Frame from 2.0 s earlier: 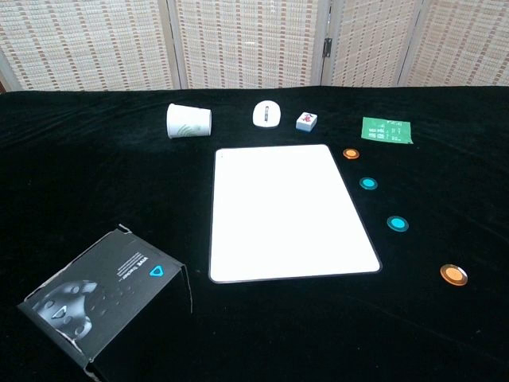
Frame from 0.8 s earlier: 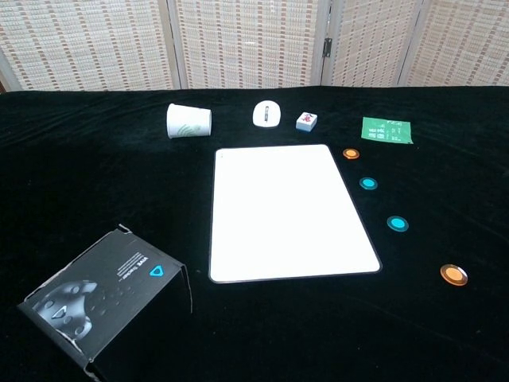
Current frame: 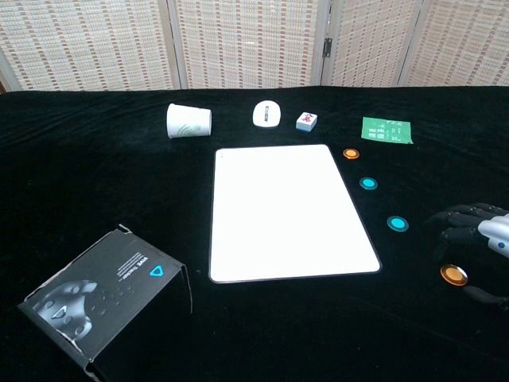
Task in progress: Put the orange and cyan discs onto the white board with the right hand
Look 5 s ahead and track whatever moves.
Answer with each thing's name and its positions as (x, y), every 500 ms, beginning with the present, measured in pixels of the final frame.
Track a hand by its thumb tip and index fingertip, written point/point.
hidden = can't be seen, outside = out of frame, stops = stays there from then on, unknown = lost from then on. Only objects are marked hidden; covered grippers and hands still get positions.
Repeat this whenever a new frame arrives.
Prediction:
orange disc: (453, 275) (452, 272) (425, 254) (338, 234) (279, 241) (278, 246) stops
right hand: (466, 289)/(437, 258) (464, 284)/(437, 259) (438, 265)/(417, 241) (351, 242)/(328, 221) (312, 223)/(289, 202) (359, 172)/(338, 151) (365, 156)/(348, 137) (356, 160)/(342, 145) (356, 161)/(344, 148) (358, 159)/(347, 147) (361, 155)/(350, 143)

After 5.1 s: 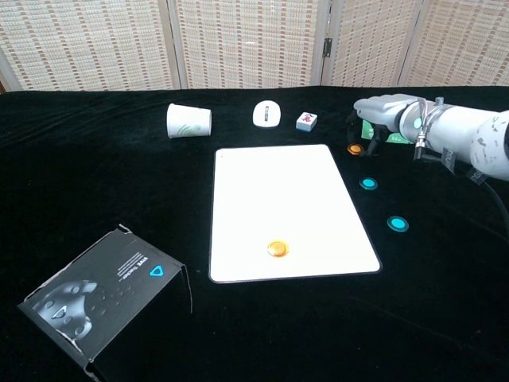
orange disc: (355, 149) (338, 159) (336, 228) (313, 243) (303, 244) stops
cyan disc: (398, 224) (398, 224) (398, 224) (398, 224) (398, 224) (398, 224) (398, 224) (398, 224) (398, 224) (388, 204) (299, 198)
right hand: (362, 154)/(351, 142) (347, 166)/(331, 153) (348, 235)/(324, 221) (325, 250)/(302, 236) (323, 246)/(299, 232) (383, 213)/(354, 191) (414, 223)/(387, 200) (412, 234)/(390, 215) (408, 233)/(390, 219) (396, 213)/(379, 200) (306, 207)/(291, 193)

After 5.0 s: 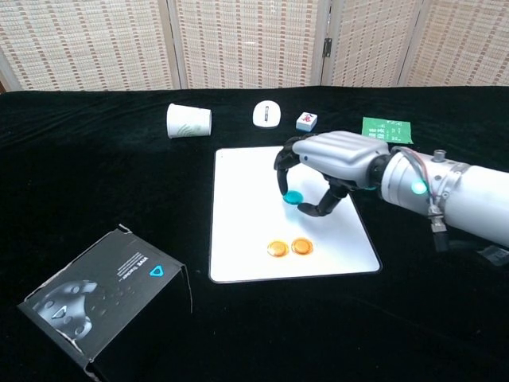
cyan disc: (293, 197) (270, 206) stops
cyan disc: (368, 183) hidden (368, 183) (368, 183) (368, 183) (367, 177) (338, 177) (296, 192) (291, 200) stops
right hand: (300, 207)/(285, 193) (282, 207)/(259, 186) (348, 177)/(328, 155) (377, 189)/(360, 171) (376, 190)/(361, 175) (373, 185)/(360, 173) (344, 185)/(331, 173) (303, 200)/(289, 186) (300, 204)/(281, 185) (344, 172)/(315, 134) (407, 127)/(375, 76)

